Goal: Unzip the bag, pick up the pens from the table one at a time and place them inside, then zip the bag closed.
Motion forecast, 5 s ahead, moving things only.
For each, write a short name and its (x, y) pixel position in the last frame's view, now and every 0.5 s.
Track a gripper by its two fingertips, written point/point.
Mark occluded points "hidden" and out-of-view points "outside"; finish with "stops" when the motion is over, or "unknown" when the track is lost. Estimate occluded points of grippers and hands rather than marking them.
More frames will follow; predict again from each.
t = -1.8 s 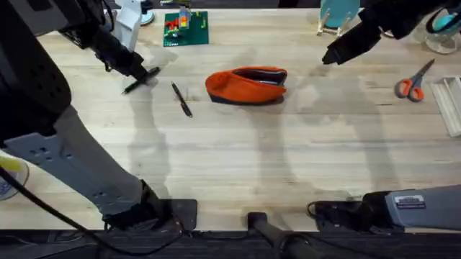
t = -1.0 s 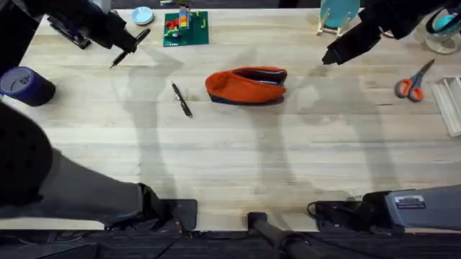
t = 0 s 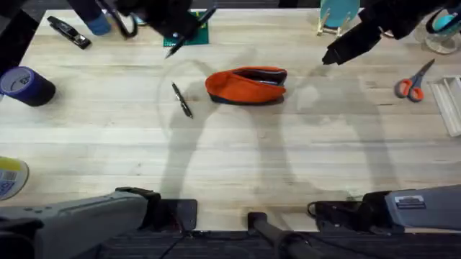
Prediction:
black pen: (191, 32) (228, 39) (251, 53) (260, 63) (263, 70) (259, 74) hidden hidden hidden hidden (257, 80)
left gripper: (192, 37)/(196, 31) (228, 44)/(231, 38) (251, 59)/(251, 52) (258, 68)/(258, 61) (262, 74)/(262, 68) (258, 77)/(258, 71) (257, 79)/(257, 74) (256, 82)/(256, 76) (264, 90)/(255, 69) (263, 81)/(251, 56) (255, 63)/(238, 40)

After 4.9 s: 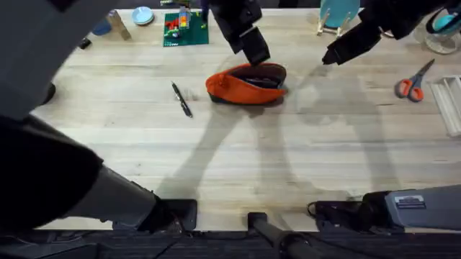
black and silver pen: (182, 100) (182, 100) (182, 100) (182, 100) (182, 100) (182, 100) (181, 100) (179, 96) (177, 83) (177, 65) (201, 59)
left gripper: (261, 65)/(247, 42) (231, 52)/(204, 30) (176, 77)/(194, 60) (155, 97)/(193, 80) (160, 104)/(194, 88) (167, 103)/(191, 93) (177, 98)/(183, 96) (176, 93)/(181, 91) (176, 80)/(181, 79) (180, 66)/(185, 63) (205, 62)/(208, 57)

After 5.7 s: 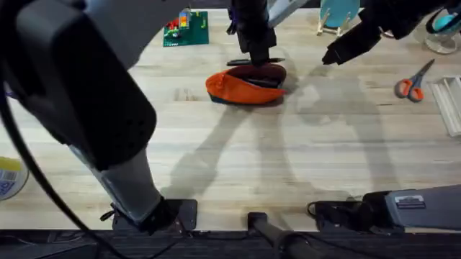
black and silver pen: (256, 62) (255, 69) (255, 76) (255, 79) stops
left gripper: (259, 66)/(259, 60) (262, 73)/(262, 67) (265, 79)/(265, 74) (271, 86)/(264, 69) (278, 84)/(265, 57) (276, 68)/(261, 47) (264, 55)/(244, 37) (238, 52)/(207, 25) (217, 62)/(184, 26) (204, 69)/(175, 37) (196, 72)/(170, 49)

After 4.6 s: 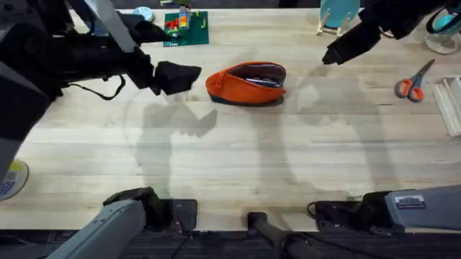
left gripper: (202, 68)/(173, 38) (194, 73)/(169, 52) (197, 77)/(175, 54) stops
right gripper: (322, 60)/(324, 64) (322, 60)/(324, 64) (322, 60)/(324, 64) (320, 61)/(322, 65) (305, 55)/(320, 64) (278, 53)/(311, 68) (243, 66)/(285, 81) (220, 73)/(262, 85) (215, 74)/(255, 85) (210, 75)/(247, 85) (208, 77)/(241, 85)

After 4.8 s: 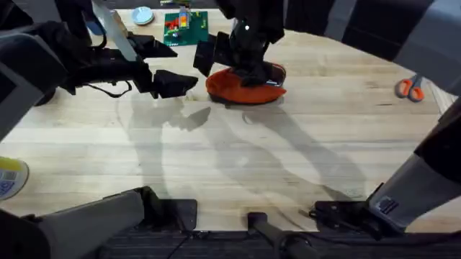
right gripper: (207, 76)/(243, 86) (211, 78)/(238, 85) (215, 80)/(233, 84) (212, 82)/(232, 86) (207, 83)/(231, 88) (207, 83)/(228, 88) (213, 83)/(224, 86) (216, 83)/(222, 85) (218, 83)/(221, 85) (217, 82)/(221, 83) (217, 80)/(220, 81)

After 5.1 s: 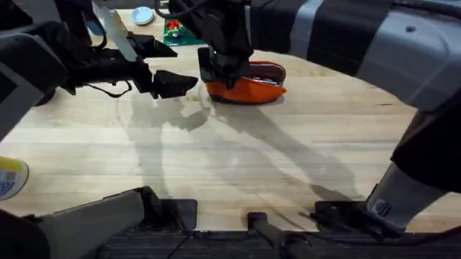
left gripper: (199, 79)/(178, 55) (199, 79)/(178, 55) (199, 79)/(178, 54) (201, 80)/(183, 55) (208, 83)/(197, 57) (216, 87)/(209, 60) (220, 87)/(216, 64) (221, 85)/(219, 71) stops
right gripper: (217, 79)/(220, 81) (215, 75)/(219, 76) (215, 73)/(219, 75) (215, 73)/(219, 75) (215, 73)/(219, 75) (215, 73)/(219, 75) (215, 73)/(219, 75) (215, 73)/(219, 75) (218, 75)/(222, 76) (224, 74)/(228, 75) (227, 73)/(231, 74)

